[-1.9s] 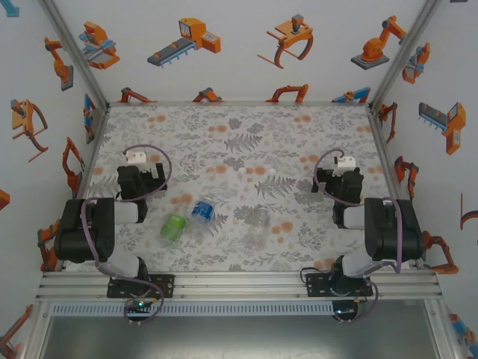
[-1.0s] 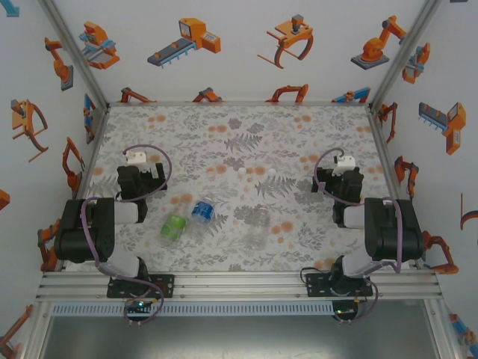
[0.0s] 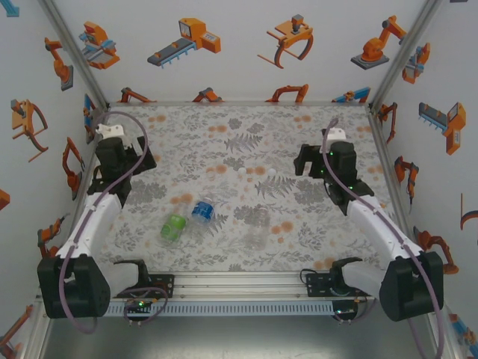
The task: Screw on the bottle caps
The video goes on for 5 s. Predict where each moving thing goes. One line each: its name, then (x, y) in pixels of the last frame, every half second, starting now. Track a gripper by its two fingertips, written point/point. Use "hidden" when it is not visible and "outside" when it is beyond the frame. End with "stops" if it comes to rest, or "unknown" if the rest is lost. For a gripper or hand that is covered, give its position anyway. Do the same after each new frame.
clear plastic bottle: (258, 227) (258, 227) (258, 228) (259, 228) (259, 225) (259, 205) (257, 186) (254, 167) (253, 155) stops
robot's left gripper: (120, 152)/(147, 145) (136, 155)/(161, 150) (135, 159)/(160, 154) (135, 159)/(160, 154) (136, 160)/(161, 155) (167, 158)/(189, 154) (215, 152)/(228, 157) (239, 151)/(241, 174) (254, 152)/(253, 175) (258, 150)/(259, 171) (261, 152)/(261, 168)
robot's right gripper: (300, 150)/(321, 151) (269, 179)/(288, 182) (260, 199)/(283, 205) (255, 207)/(275, 214) (257, 210)/(272, 215) (254, 192)/(269, 196) (254, 154)/(268, 154) (253, 141)/(264, 133) (254, 141)/(263, 129) stops

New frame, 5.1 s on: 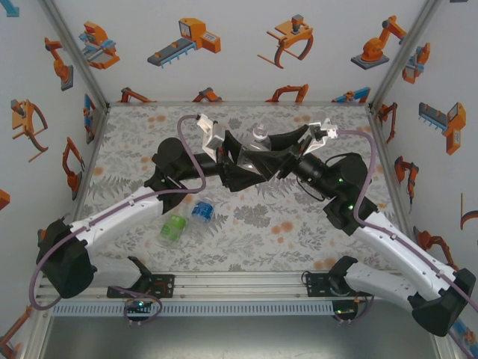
clear plastic bottle: (254, 153) (240, 147) (213, 140) (230, 148) (237, 154) (238, 153) (235, 151) (216, 144) (185, 137) (168, 140) (167, 143)
robot's left gripper: (261, 153)/(261, 168) (237, 146)/(242, 161) (212, 141)/(219, 154) (234, 155)/(234, 170) (239, 154)/(239, 169) (246, 150)/(246, 168) (248, 154)/(248, 168) (223, 142)/(228, 155) (186, 135)/(194, 144) (176, 144)/(185, 151) (173, 144)/(183, 151)
robot's right gripper: (257, 139)/(265, 128) (266, 138)/(283, 129) (257, 146)/(272, 139) (239, 137)/(247, 124) (237, 135)/(242, 125) (237, 135)/(242, 125) (237, 136)/(242, 127) (247, 135)/(261, 122) (259, 148)/(275, 146) (269, 164)/(284, 165) (266, 158)/(279, 158)

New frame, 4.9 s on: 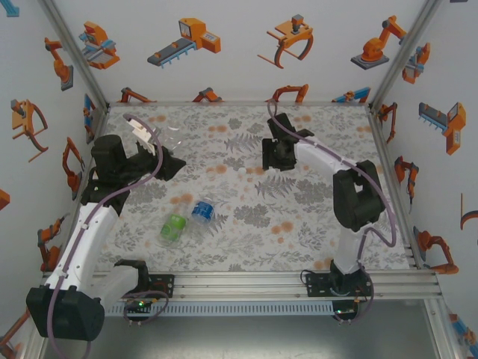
white and blue bottle cap: (271, 172) (271, 172) (272, 172) (272, 178) (267, 203) (267, 208) (266, 213) (266, 216) stops
robot's right gripper: (266, 158)/(279, 158) (268, 162)/(278, 162) (267, 163)/(276, 163) (269, 165)/(277, 165) (264, 192)/(272, 191) (264, 208)/(272, 207) stops

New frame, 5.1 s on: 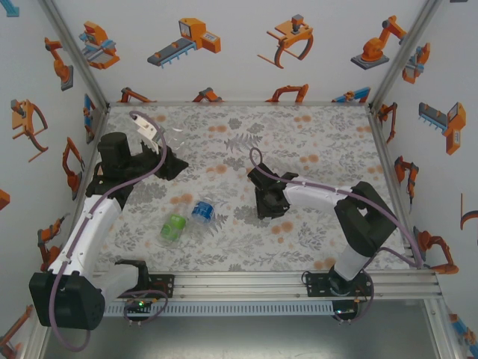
robot's right gripper: (260, 206)/(270, 206) (260, 203)/(271, 203) (259, 205)/(270, 205) (259, 207)/(270, 206) (257, 206)/(262, 206) (265, 201)/(273, 204) (265, 195)/(277, 196) (261, 207)/(272, 207) stops

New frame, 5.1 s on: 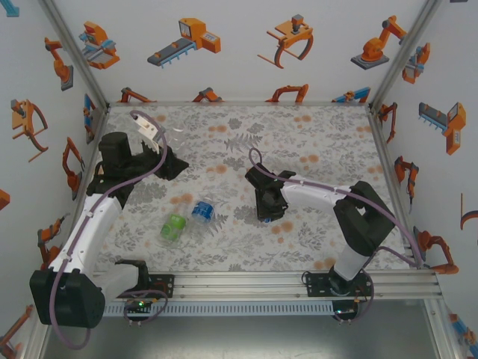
clear plastic bottle: (171, 144) (171, 144) (178, 146) (203, 159) (215, 187) (218, 193) (218, 193) (219, 194) (219, 191) (219, 189) (220, 188)
white and blue bottle cap: (267, 220) (266, 220) (266, 219) hidden (252, 181) (251, 184) (248, 189) (246, 193) hidden hidden hidden
robot's left gripper: (177, 146)/(187, 153) (178, 146)/(187, 153) (179, 147)/(189, 154) (207, 161)/(212, 172) (224, 190)/(224, 205) (227, 191)/(226, 207) (228, 193)/(226, 209) (228, 195)/(226, 210) (229, 197)/(227, 213) (228, 194)/(227, 210) (224, 184)/(224, 200)
robot's right gripper: (261, 209)/(270, 208) (261, 209)/(269, 208) (260, 207)/(268, 206) (258, 178)/(265, 177) (251, 170)/(255, 163) (243, 189)/(244, 178) (243, 190)/(243, 180) (242, 193)/(242, 182) (243, 200)/(241, 189) (240, 191)/(240, 181) (241, 169)/(246, 173)

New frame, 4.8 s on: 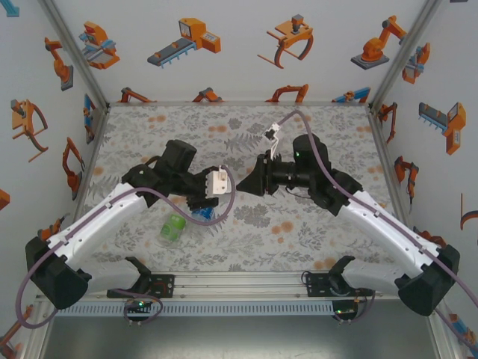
robot's left gripper: (226, 187)/(226, 203) (224, 183)/(224, 199) (231, 178)/(231, 194) (234, 187)/(232, 202) (235, 187)/(233, 202) (234, 188)/(233, 203) (235, 189)/(233, 205) (231, 187)/(230, 202) (228, 183)/(228, 198) (234, 185)/(233, 200) (236, 186)/(234, 201)
robot's right gripper: (237, 172)/(242, 170) (244, 170)/(248, 175) (248, 155)/(258, 157) (246, 174)/(251, 159) (244, 189)/(244, 174) (243, 190)/(242, 178) (242, 190)/(242, 179) (240, 172)/(245, 170) (243, 166)/(248, 171) (244, 163)/(253, 157) (245, 182)/(246, 165)

